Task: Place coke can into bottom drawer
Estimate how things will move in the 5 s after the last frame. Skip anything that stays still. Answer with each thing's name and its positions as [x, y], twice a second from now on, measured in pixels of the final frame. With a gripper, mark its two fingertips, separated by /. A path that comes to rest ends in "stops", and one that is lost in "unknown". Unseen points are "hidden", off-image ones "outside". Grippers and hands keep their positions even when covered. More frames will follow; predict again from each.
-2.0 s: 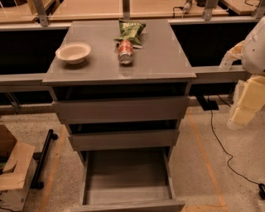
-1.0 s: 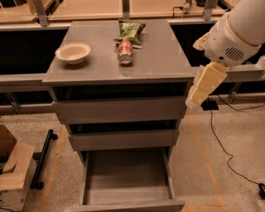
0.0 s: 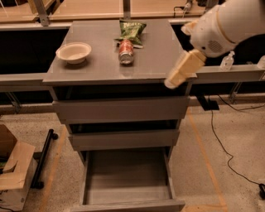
red coke can: [125, 52] [125, 52] [125, 52] [125, 52] [125, 52] [125, 52] [125, 52] [123, 51] [123, 49] [124, 55] [126, 72]
robot gripper with beige fingers: [169, 85]/[170, 77] [151, 63]/[153, 56] [142, 64]/[144, 56] [128, 64]/[132, 55] [118, 63]/[123, 53] [109, 62]/[117, 52] [104, 62]/[117, 51] [108, 60]/[119, 49] [113, 60]/[123, 47] [119, 66]/[126, 52] [123, 84]/[130, 66]

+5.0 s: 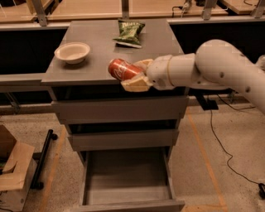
red coke can: [126, 72] [132, 91] [128, 98] [123, 119] [122, 141] [121, 142] [120, 146] [120, 156] [119, 166] [121, 165] [126, 165]
robot gripper with beige fingers: [123, 84]/[130, 66] [130, 104]/[138, 85] [127, 110]/[134, 91] [124, 129]/[129, 111] [123, 151]/[127, 133] [123, 152]/[126, 135] [121, 155]/[124, 139] [121, 164]/[124, 149] [120, 173]/[123, 159] [122, 172]/[124, 159] [127, 172]/[129, 159]

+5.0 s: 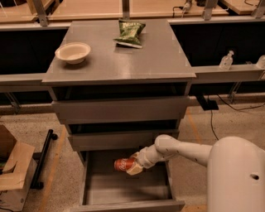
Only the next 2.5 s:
red coke can: [126, 165] [126, 166] [125, 172] [125, 178] [125, 183] [125, 187]
robot gripper with beige fingers: [127, 172]/[129, 159] [127, 173]/[129, 160] [127, 178]/[129, 166] [126, 184]/[128, 172] [126, 190]/[128, 178] [125, 194]/[128, 182]

